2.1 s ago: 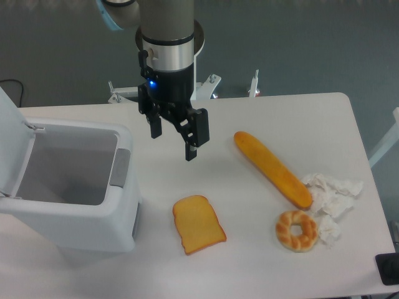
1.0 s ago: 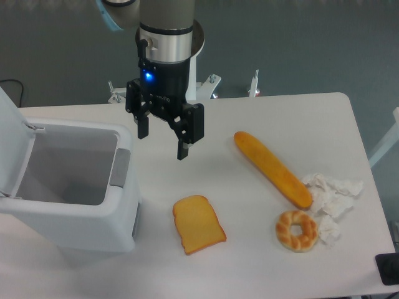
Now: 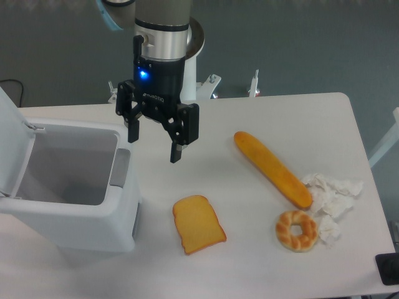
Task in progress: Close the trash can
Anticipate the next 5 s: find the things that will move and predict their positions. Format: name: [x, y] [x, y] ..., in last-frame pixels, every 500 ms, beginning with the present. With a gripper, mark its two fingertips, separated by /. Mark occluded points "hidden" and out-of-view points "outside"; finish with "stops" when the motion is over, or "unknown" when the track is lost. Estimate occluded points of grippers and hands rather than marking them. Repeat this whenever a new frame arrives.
gripper: [173, 159]/[135, 141] [170, 157]/[126, 141] [143, 144]/[95, 128] [111, 125]/[58, 109] [69, 90]/[13, 65] [30, 67]/outside outside outside outside outside outside

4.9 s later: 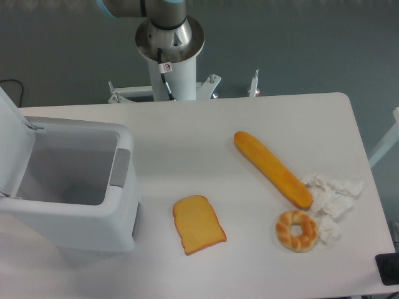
white trash can lid: [5, 141] [5, 141] [5, 141] [6, 139] [13, 138] [32, 149] [44, 155] [49, 156] [52, 159] [55, 160] [56, 161]
gripper: outside outside outside outside outside [11, 136]/outside [46, 153]/[4, 122] [57, 156]/[14, 126] [70, 162]/[28, 132] [78, 165]/[37, 136] [81, 166]/[41, 138]

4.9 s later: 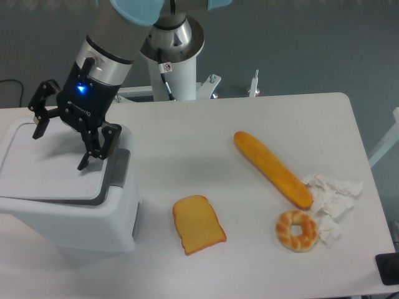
gripper: [81, 166]/[40, 137] [86, 167]/[45, 139] [89, 167]/[48, 139] [90, 168]/[49, 140] [91, 169]/[50, 142] [96, 170]/[55, 143] [97, 169]/[57, 143] stops

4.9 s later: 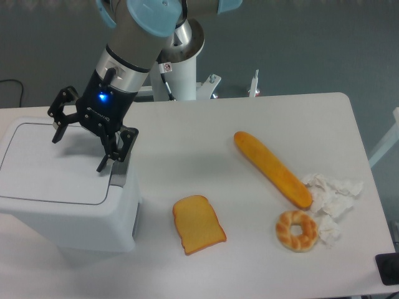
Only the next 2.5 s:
gripper: [99, 167]/[58, 141] [98, 166]/[58, 139] [103, 165]/[61, 139] [126, 161]/[81, 136] [158, 156]/[112, 134] [207, 152]/[162, 137]

